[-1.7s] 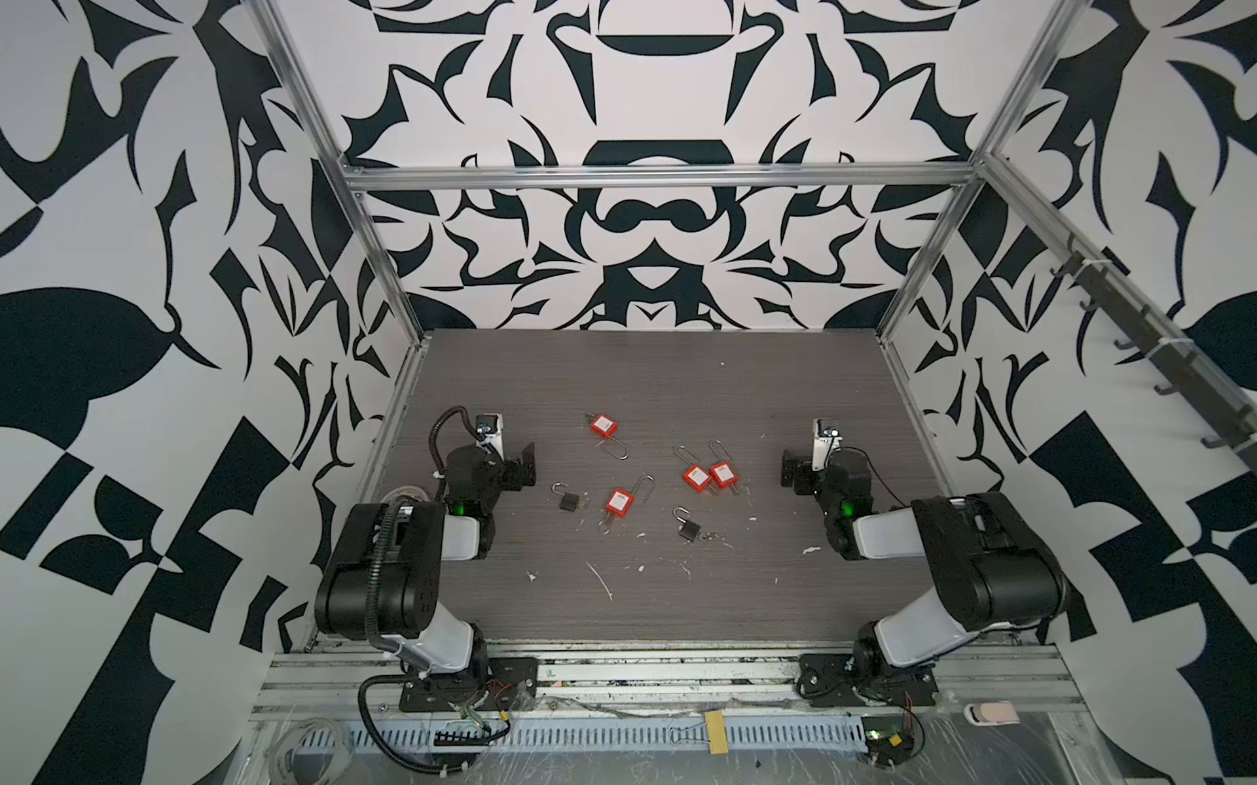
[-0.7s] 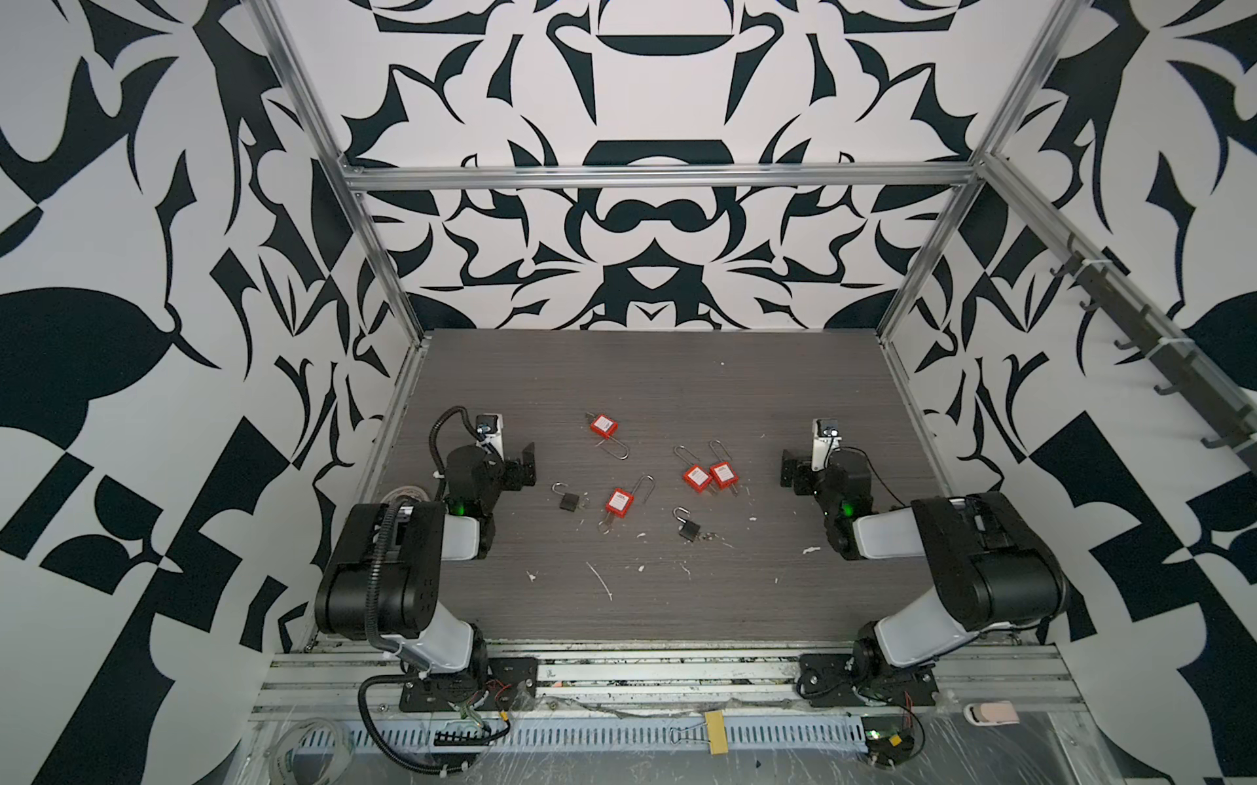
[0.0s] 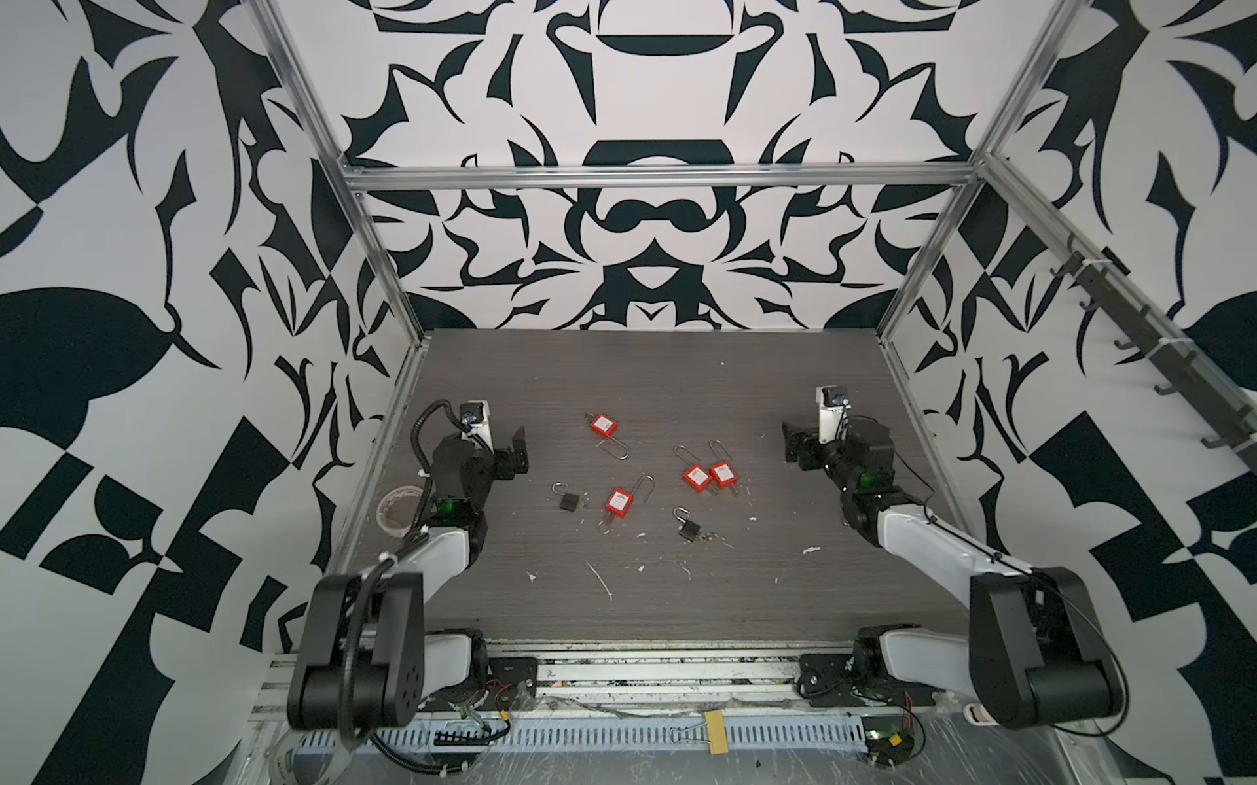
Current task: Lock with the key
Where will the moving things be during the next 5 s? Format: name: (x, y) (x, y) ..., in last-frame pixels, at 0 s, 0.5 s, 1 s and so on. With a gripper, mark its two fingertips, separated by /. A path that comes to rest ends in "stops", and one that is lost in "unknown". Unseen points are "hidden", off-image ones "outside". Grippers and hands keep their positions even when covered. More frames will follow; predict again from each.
robot's left gripper: (472, 431)/(521, 431) (522, 425)/(566, 430) (558, 437)/(599, 449) (566, 441)/(606, 455) (573, 433)/(614, 449) (579, 426)/(619, 445) (582, 428)/(622, 448) (612, 428)/(639, 452) (659, 455)/(666, 476) (668, 449)/(672, 469) (676, 468)/(677, 472)
robot's right gripper: (785, 427)/(827, 421) (728, 455)/(759, 443) (717, 470)/(745, 461) (715, 477)/(742, 468) (716, 477)/(740, 469) (715, 480)/(734, 473) (717, 481)/(733, 475) (717, 461)/(729, 447) (715, 487)/(720, 468) (708, 498)/(710, 478) (709, 502)/(710, 482)

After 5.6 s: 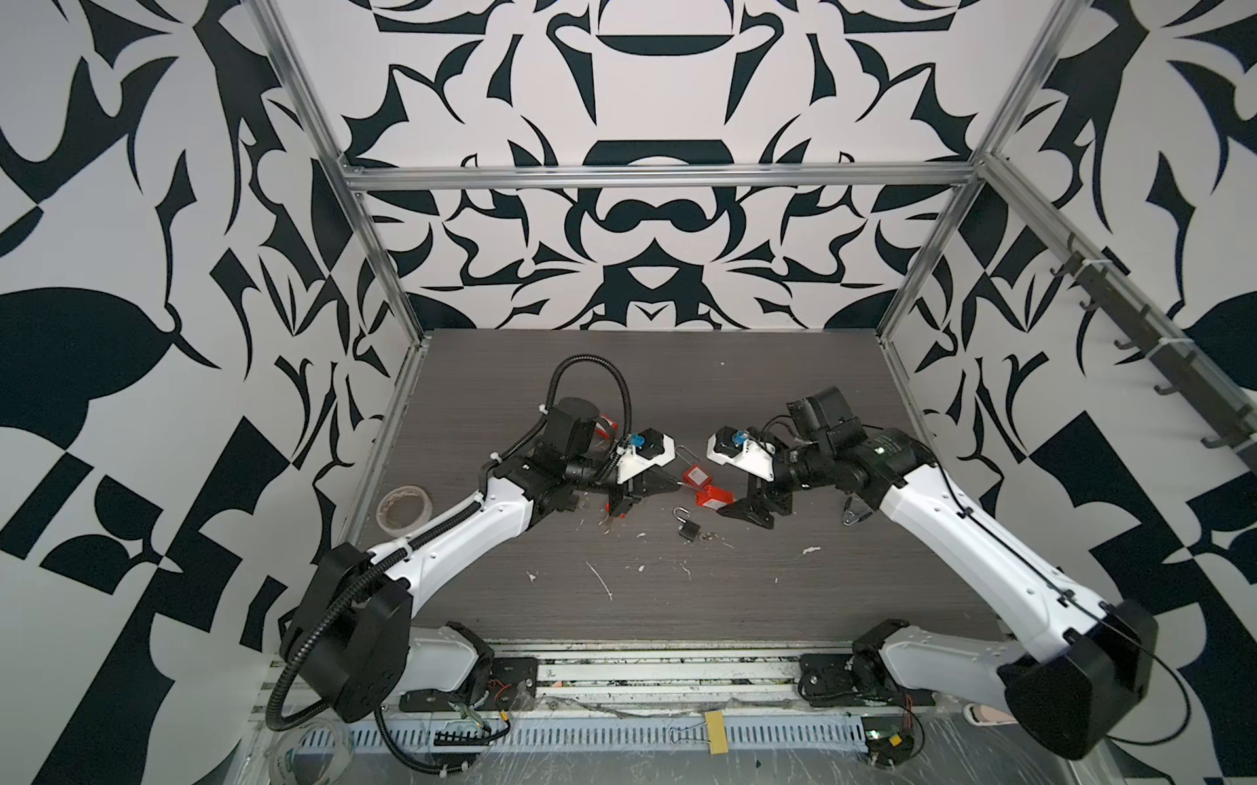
robot's left gripper: (679, 484)/(680, 485) (685, 500)/(685, 500) (691, 504)/(691, 504) (693, 505)/(693, 506) (697, 488)/(697, 506) (694, 505)/(694, 508) (697, 505)/(697, 507) (698, 503)/(698, 504) (702, 502)/(702, 503) (698, 495)/(698, 496) (696, 484)/(696, 485)
robot's right gripper: (717, 510)/(723, 459) (727, 522)/(729, 491) (726, 525)/(727, 505) (726, 528)/(726, 517) (727, 524)/(727, 513) (728, 523)/(728, 513) (729, 517)/(729, 506) (728, 513)/(727, 502) (723, 509)/(722, 498) (712, 495)/(712, 467) (737, 498)/(743, 455)

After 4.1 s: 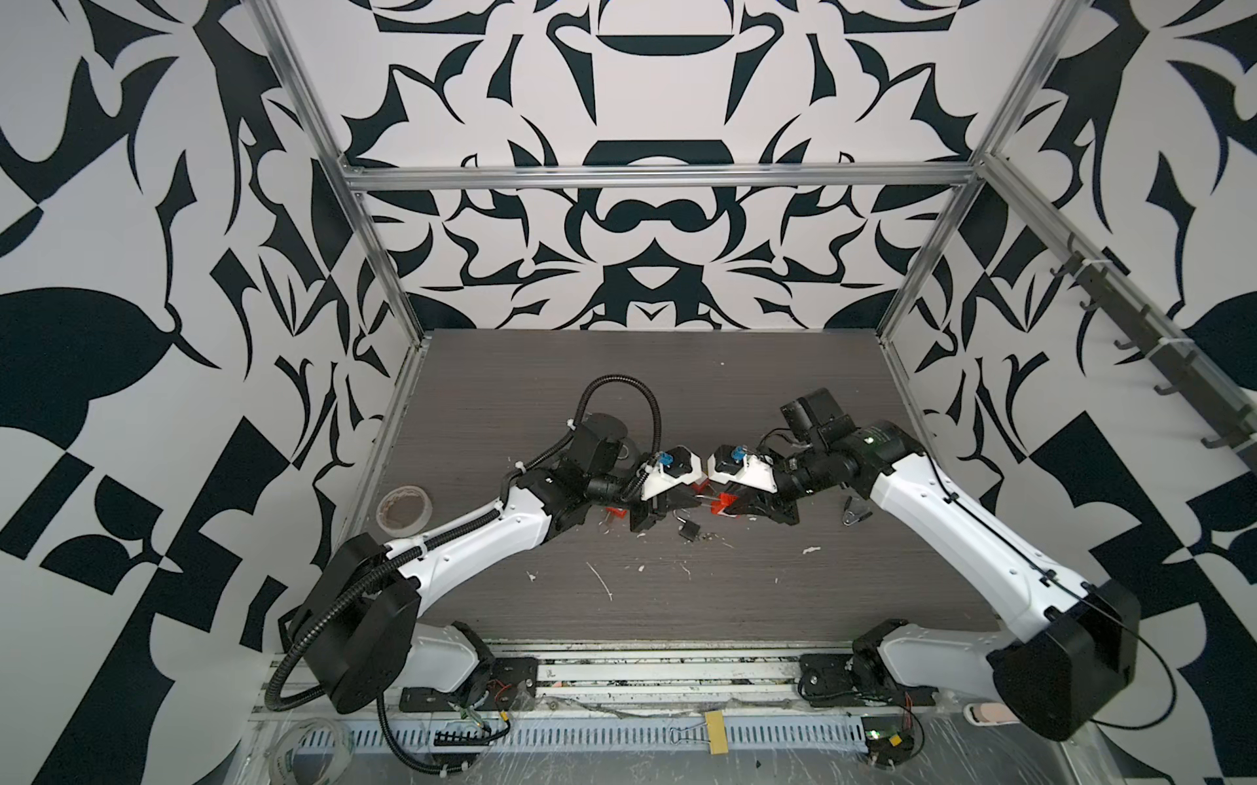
robot's right gripper: (722, 509)/(722, 498) (711, 492)/(712, 451) (745, 502)/(752, 463) (756, 510)/(763, 480) (751, 508)/(756, 480) (757, 507)/(760, 482) (751, 507)/(752, 495) (757, 506)/(758, 489) (753, 504)/(753, 495) (751, 510)/(751, 509) (747, 514)/(747, 513)

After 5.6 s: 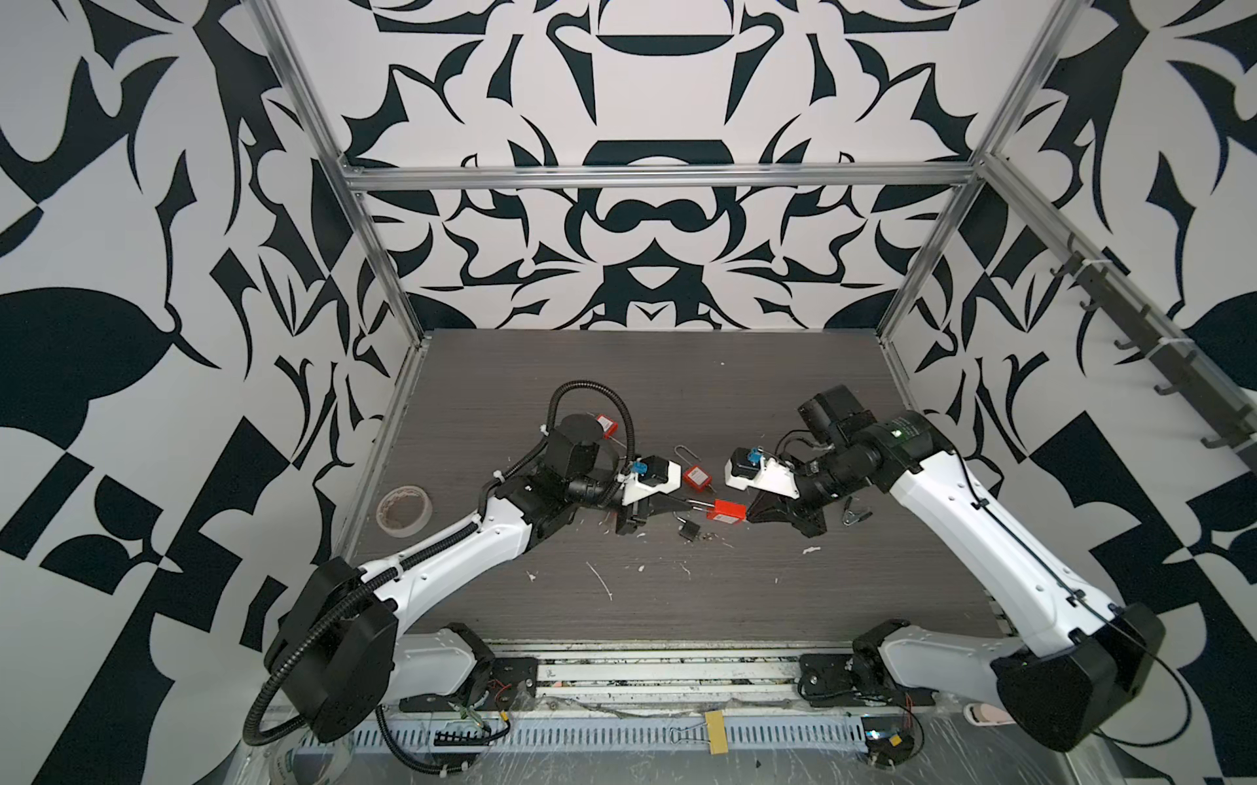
red padlock with key: (723, 510) (725, 502) (727, 502) (722, 506) (717, 507) (713, 506) (715, 493) (727, 475) (733, 479) (736, 487) (740, 491)
robot's left gripper: (691, 502)/(691, 503) (694, 496)/(694, 497) (695, 495)/(694, 496) (689, 499)/(689, 500) (689, 500)/(689, 501) (683, 499)/(683, 500) (684, 485)/(684, 486) (700, 464)/(700, 465) (713, 467)/(713, 468) (721, 477)/(721, 477) (726, 479)/(727, 480)
robot's right gripper: (748, 517)/(748, 516) (751, 507)/(751, 506) (752, 510)/(751, 509) (746, 514)/(746, 513) (752, 513)/(752, 513) (755, 517)/(755, 516) (764, 522)/(764, 521) (778, 500)/(779, 500) stops

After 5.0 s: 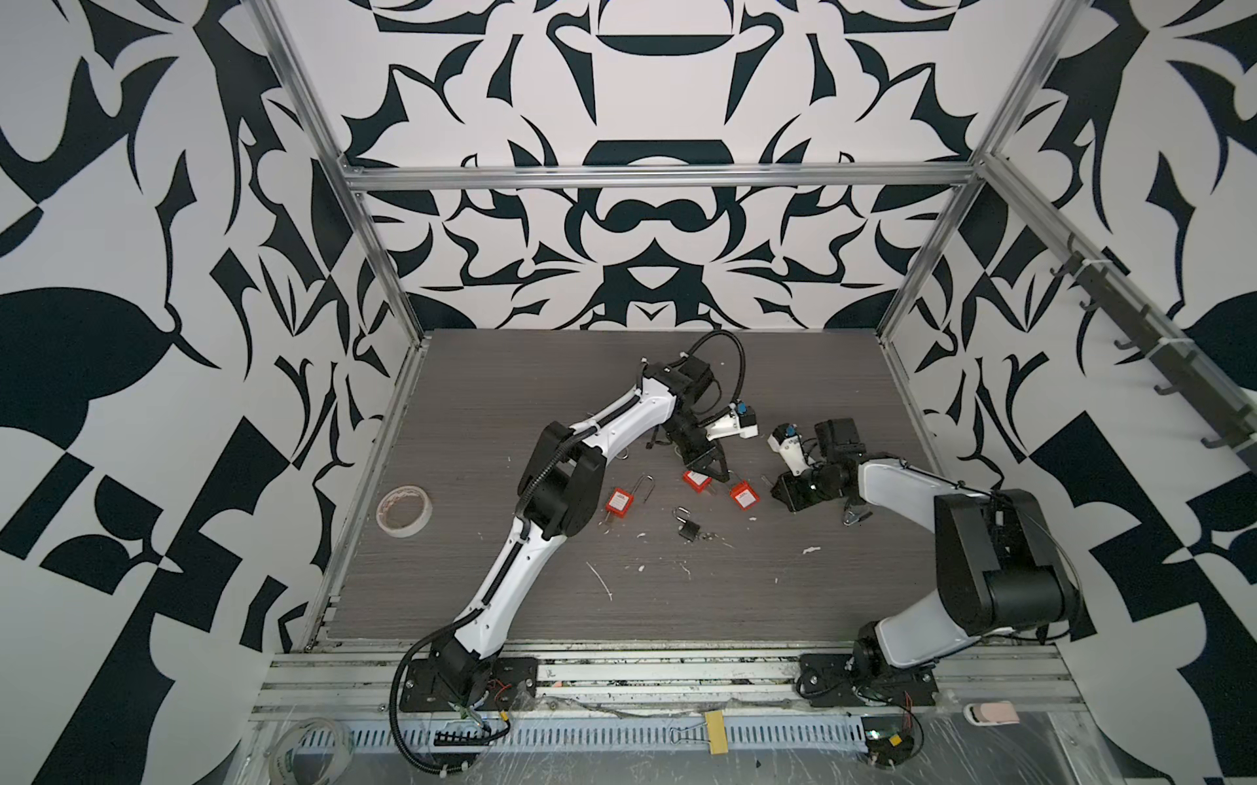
robot's left gripper: (726, 479)/(727, 480) (730, 481)/(730, 482) (729, 483)/(729, 484) (728, 486)/(728, 486) (728, 486)/(729, 486) (729, 483)/(730, 485) (730, 479)/(732, 483) (719, 468)/(727, 478) (683, 421)/(696, 432) (665, 439)/(679, 450) (658, 439)/(671, 450)
robot's right gripper: (773, 493)/(778, 492) (771, 483)/(787, 476) (753, 498)/(765, 484) (739, 510)/(760, 488) (736, 515)/(758, 496) (741, 510)/(755, 497) (741, 508)/(756, 495) (747, 521)/(762, 509) (739, 505)/(754, 494) stops

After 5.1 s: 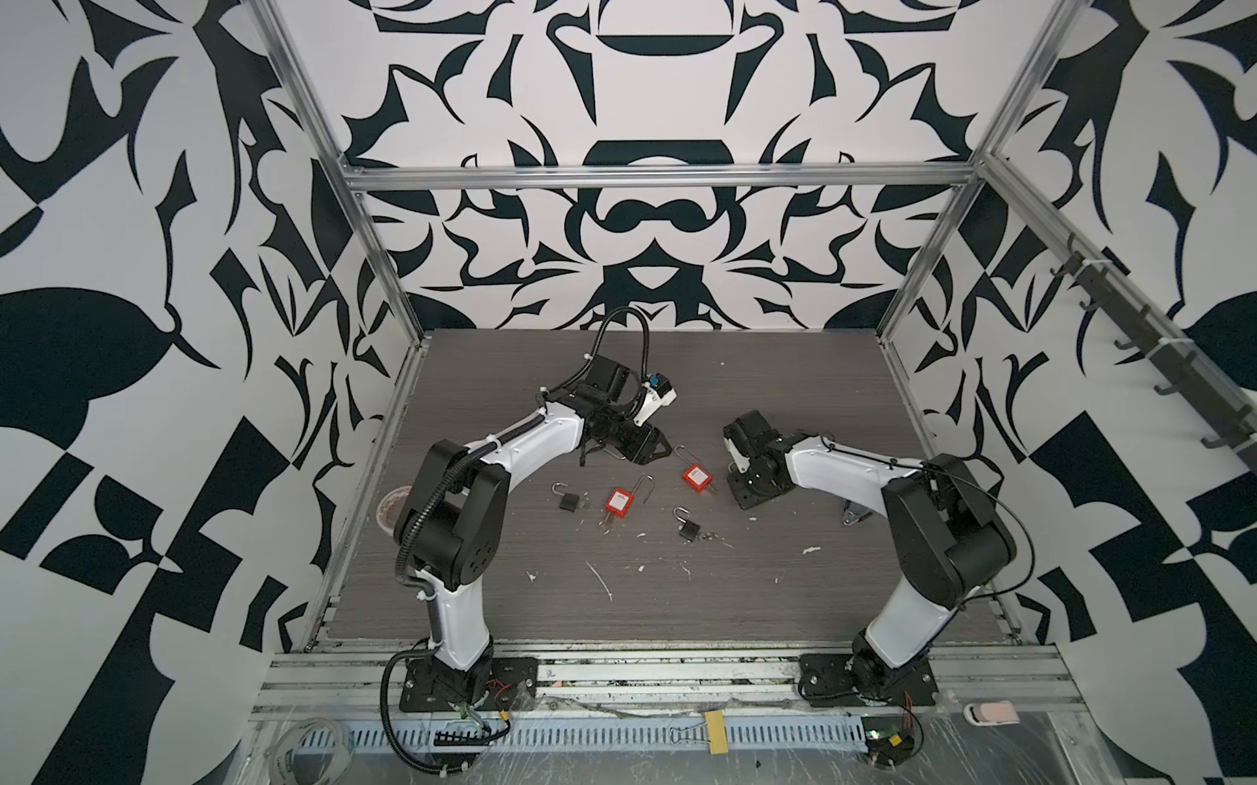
red padlock with key: (693, 473) (693, 473) (693, 473) (693, 473) (693, 473) (694, 475) (697, 485) (697, 496) stops
robot's left gripper: (655, 440)/(669, 451) (649, 444)/(663, 455) (636, 438)/(651, 450) (606, 438)/(623, 448) (602, 441)/(620, 451) (607, 443)/(624, 454) (634, 450)/(641, 473) (663, 480)/(664, 498) (670, 476)/(671, 495) (673, 483)/(674, 489) (677, 490)/(678, 491)
robot's right gripper: (740, 496)/(759, 489) (744, 503)/(763, 497) (736, 484)/(761, 473) (687, 473)/(710, 455) (687, 486)/(706, 471) (691, 482)/(702, 470) (705, 505)/(707, 484) (705, 514)/(706, 493) (705, 518)/(706, 497) (705, 516)/(705, 495) (708, 526)/(709, 478)

